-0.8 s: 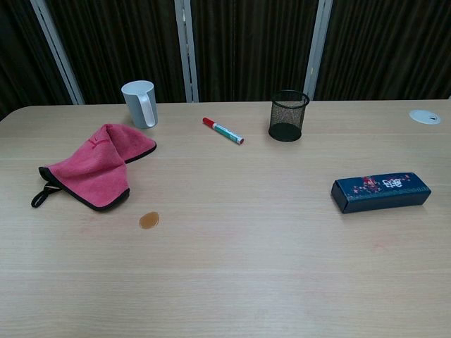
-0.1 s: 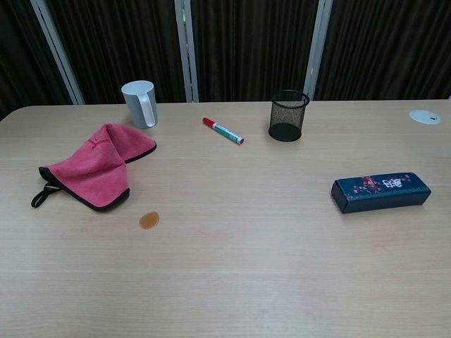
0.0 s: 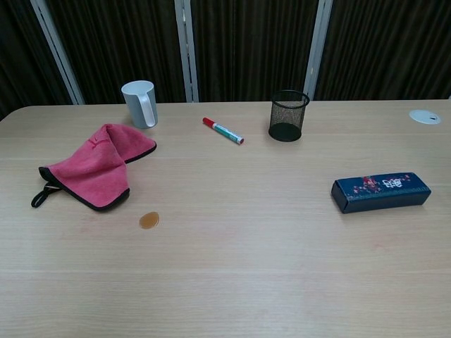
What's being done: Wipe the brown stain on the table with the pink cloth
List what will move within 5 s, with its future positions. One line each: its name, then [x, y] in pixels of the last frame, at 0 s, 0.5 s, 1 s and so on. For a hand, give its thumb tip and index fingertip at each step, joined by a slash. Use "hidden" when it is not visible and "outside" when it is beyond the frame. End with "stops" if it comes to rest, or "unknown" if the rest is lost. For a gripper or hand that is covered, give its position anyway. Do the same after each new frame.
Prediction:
pink cloth with black trim: [97, 166] [97, 166] [97, 166] [97, 166] [97, 169] [89, 180] [123, 194] [151, 215] [154, 261] [104, 230] [89, 201]
robot hand: outside outside [23, 144]/[45, 87] [88, 154]/[104, 113] [106, 172]/[118, 136] [109, 170]/[111, 155] [139, 178]/[141, 162] [166, 196]/[168, 178] [171, 242]/[176, 224] [123, 218]/[127, 202] [108, 187]/[109, 173]

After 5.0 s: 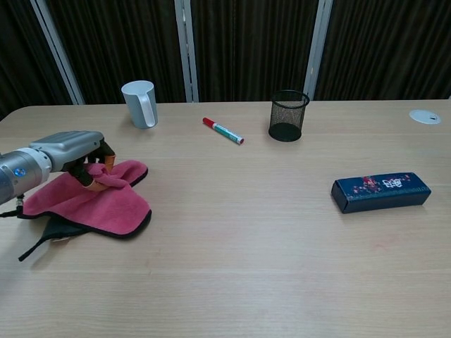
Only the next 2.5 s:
pink cloth with black trim: [89, 201] [133, 221] [153, 226] [107, 181] [102, 166] [105, 171]
robot hand: [108, 187]/[109, 173] [149, 205]/[151, 190] [167, 209]/[169, 194] [117, 164]/[118, 149] [86, 142]/[90, 102] [57, 139]/[62, 64]

